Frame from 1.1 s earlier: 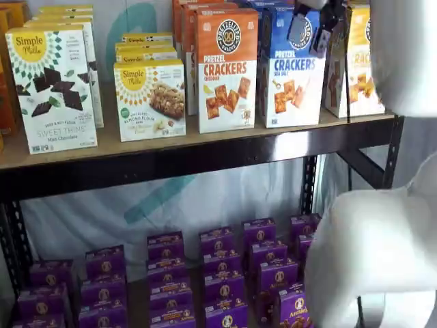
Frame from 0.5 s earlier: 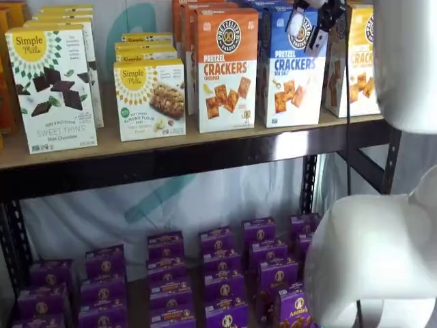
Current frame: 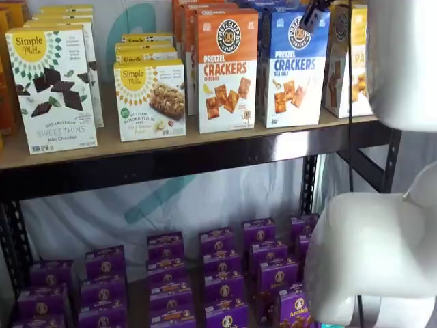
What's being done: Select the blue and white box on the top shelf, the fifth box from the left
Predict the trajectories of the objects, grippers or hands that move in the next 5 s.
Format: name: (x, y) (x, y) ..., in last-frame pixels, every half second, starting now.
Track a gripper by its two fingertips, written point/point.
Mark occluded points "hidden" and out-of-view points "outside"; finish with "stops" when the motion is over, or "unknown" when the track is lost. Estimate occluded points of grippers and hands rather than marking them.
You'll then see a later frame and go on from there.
blue and white pretzel crackers box: (294, 67) (294, 67) (294, 67) (294, 67) (294, 67) (295, 67) (296, 67) (296, 67) (297, 67) (301, 66) (310, 72)
robot gripper: (300, 18)/(307, 31) (301, 7)/(306, 17) (300, 5)/(306, 15) (300, 11)/(308, 22) (301, 20)/(310, 33) (301, 27)/(310, 40) (302, 28)/(311, 41) (303, 30)/(309, 40) (303, 32)/(308, 41) (306, 31)/(311, 39) (317, 35)/(323, 43)

